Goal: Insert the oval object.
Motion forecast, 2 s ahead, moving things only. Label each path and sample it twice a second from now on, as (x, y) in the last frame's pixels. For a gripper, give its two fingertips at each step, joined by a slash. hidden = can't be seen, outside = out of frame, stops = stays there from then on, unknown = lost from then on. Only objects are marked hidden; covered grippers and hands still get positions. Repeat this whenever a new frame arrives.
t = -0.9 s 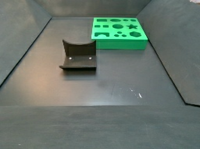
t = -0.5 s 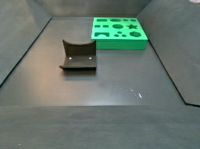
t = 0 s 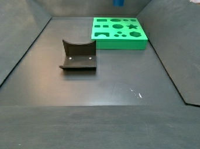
blue oval peg: (119, 1) (117, 6) (116, 10) (115, 15) (115, 17)
robot gripper: outside (111, 3)/(124, 3) (109, 9)/(122, 9) (108, 13)/(121, 13) (109, 15)/(121, 15)

